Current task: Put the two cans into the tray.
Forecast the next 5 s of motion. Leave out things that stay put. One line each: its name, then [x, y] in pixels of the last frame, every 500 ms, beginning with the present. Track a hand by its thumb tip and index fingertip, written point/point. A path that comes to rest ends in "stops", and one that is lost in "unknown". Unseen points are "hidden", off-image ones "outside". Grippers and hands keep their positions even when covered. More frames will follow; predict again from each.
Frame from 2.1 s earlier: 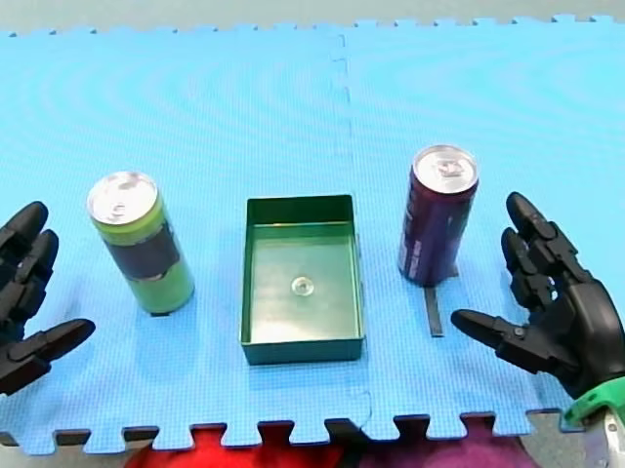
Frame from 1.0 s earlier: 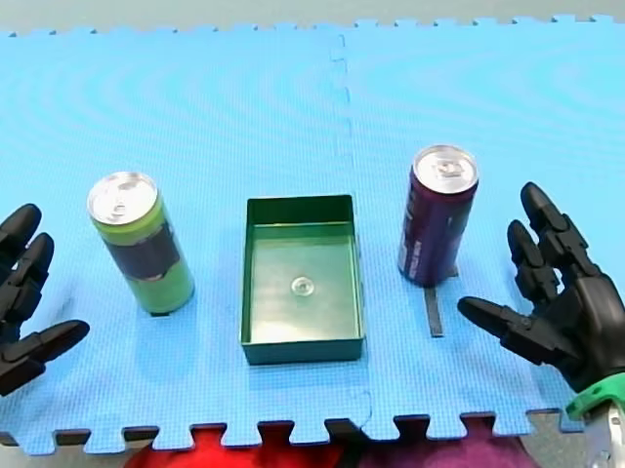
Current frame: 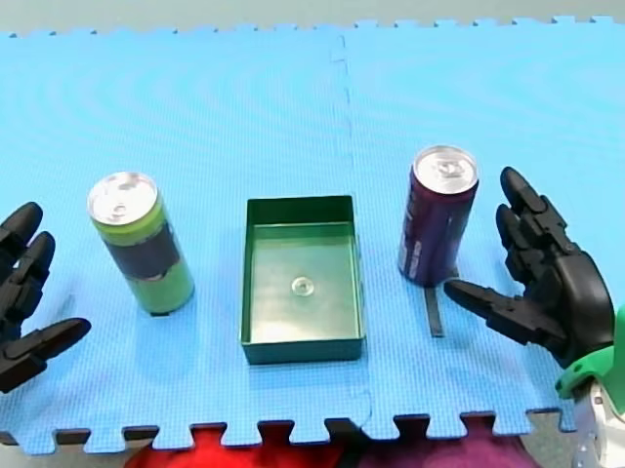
left robot hand: [90, 324]/[38, 204] [90, 323]/[39, 204] [90, 322]/[39, 203] [90, 321]/[39, 203] [87, 322]/[36, 203] [84, 324]/[32, 204] [83, 322]/[29, 201] [84, 320]/[28, 198] [83, 322]/[26, 199] [79, 325]/[24, 201] [77, 327]/[21, 200]
right robot hand: [445, 286]/[506, 169] [440, 290]/[504, 165] [435, 289]/[502, 162] [427, 284]/[495, 158] [418, 271]/[485, 146] [412, 263]/[478, 139] [404, 259]/[469, 133] [398, 256]/[464, 131] [399, 251]/[465, 126] [400, 244]/[468, 120] [402, 240]/[471, 118]

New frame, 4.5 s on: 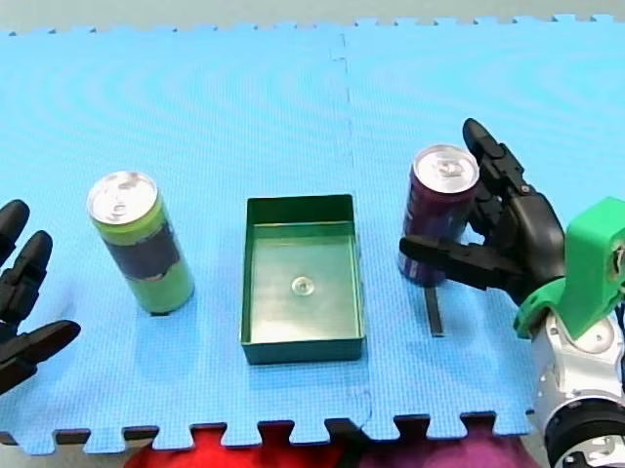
purple can: [437, 214] [437, 214] [437, 214] [437, 214] [435, 214] [433, 214] [437, 214] [442, 213] [443, 200] [438, 174] [432, 155]
right robot hand: [400, 244]/[468, 120] [402, 240]/[471, 118] [403, 237]/[472, 116] [394, 234]/[461, 113] [390, 232]/[456, 110] [387, 230]/[447, 114] [387, 229]/[417, 146] [390, 224]/[426, 144] [388, 208]/[434, 131] [381, 183]/[432, 105] [374, 168]/[423, 85]

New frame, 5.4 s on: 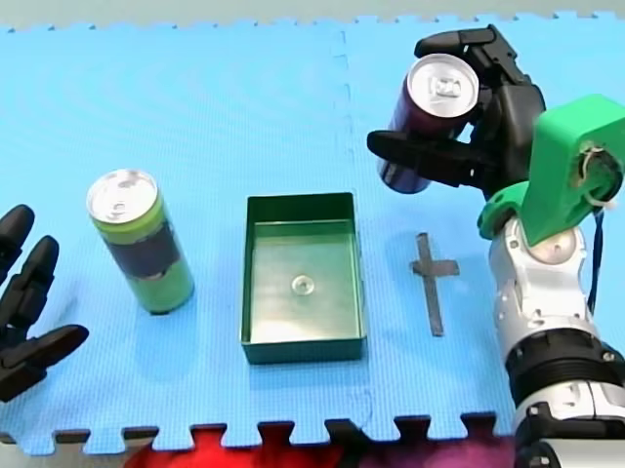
purple can: [428, 122] [420, 125] [389, 137] [361, 141] [335, 143] [313, 151] [313, 159] [317, 175] [326, 186] [329, 189] [333, 195]
left robot hand: [87, 331]/[28, 206] [89, 331]/[29, 207] [87, 328]/[27, 205] [86, 326]/[26, 202] [86, 325]/[25, 202] [87, 324]/[26, 201] [86, 325]/[25, 201] [84, 325]/[22, 200] [85, 325]/[21, 200] [82, 327]/[20, 201] [79, 327]/[16, 201]
right robot hand: [368, 140]/[415, 51] [356, 145]/[403, 54] [328, 157]/[371, 66] [302, 161]/[344, 70] [273, 165]/[313, 72] [253, 175]/[289, 80] [254, 181]/[288, 89] [256, 196]/[289, 105] [267, 208]/[299, 118] [270, 209]/[303, 120] [275, 213]/[308, 126]

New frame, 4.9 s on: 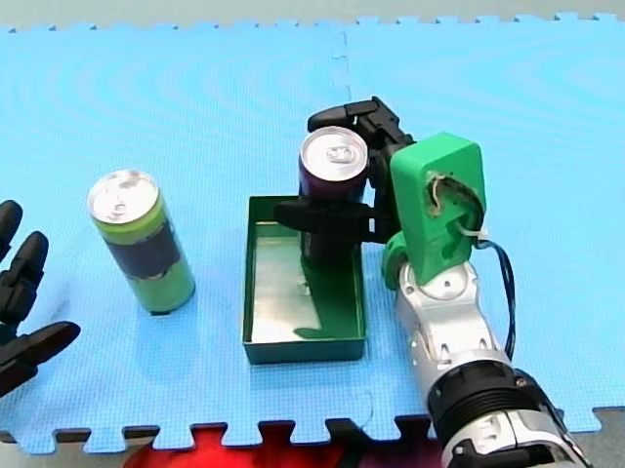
purple can: [333, 194] [333, 202] [330, 207] [327, 209] [326, 209] [321, 205] [317, 203] stops
right robot hand: [274, 212]/[308, 125] [275, 219]/[309, 133] [272, 225]/[305, 138] [270, 226]/[303, 139] [269, 227]/[301, 139] [272, 214]/[309, 117] [278, 215]/[317, 106] [286, 225]/[323, 107] [311, 233]/[344, 108] [339, 247]/[368, 116] [391, 264]/[419, 132]

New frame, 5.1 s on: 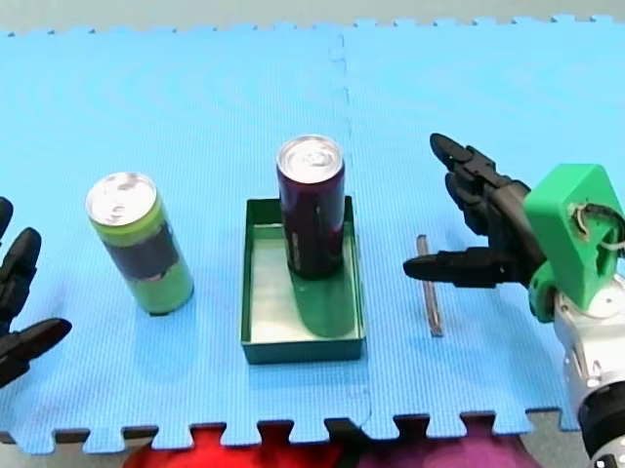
left robot hand: [70, 324]/[5, 198] [68, 324]/[3, 201] [67, 324]/[1, 201] [80, 325]/[9, 192] [107, 322]/[38, 188] [122, 312]/[54, 186] [136, 295]/[76, 176] [148, 296]/[99, 174] [156, 299]/[118, 174] [143, 314]/[116, 184] [148, 297]/[119, 176]
right robot hand: [404, 267]/[432, 136] [436, 278]/[469, 145] [466, 290]/[505, 157] [479, 306]/[520, 175] [476, 309]/[515, 188] [476, 313]/[514, 199] [477, 311]/[514, 201] [482, 312]/[518, 204] stops

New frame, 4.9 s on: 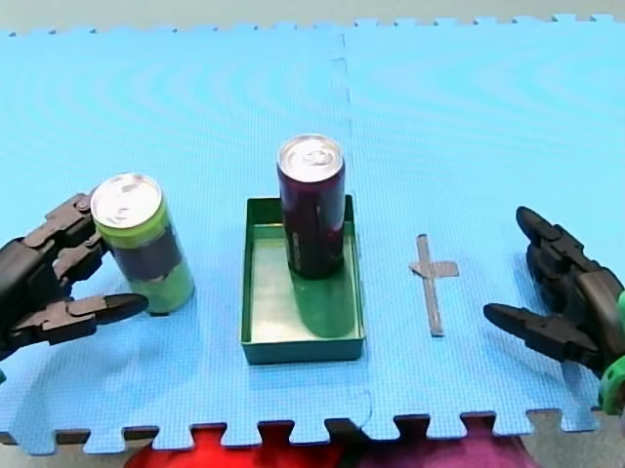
green can with dark band: [142, 243] [143, 241] [143, 239] [143, 237] [145, 236] [146, 236] [146, 236] [146, 236] [147, 236] [151, 235] [155, 235]
left robot hand: [147, 301]/[116, 178] [150, 282]/[132, 167] [152, 277]/[128, 169] [153, 273]/[124, 172] [161, 274]/[114, 165] [167, 280]/[110, 165] [171, 283]/[116, 171] [175, 286]/[121, 178] [183, 272]/[142, 157] [188, 269]/[150, 150] [193, 265]/[158, 147]
right robot hand: [484, 310]/[519, 209] [484, 311]/[518, 210] [487, 311]/[521, 210] [490, 310]/[524, 211] [491, 311]/[526, 213] [493, 315]/[527, 215] stops

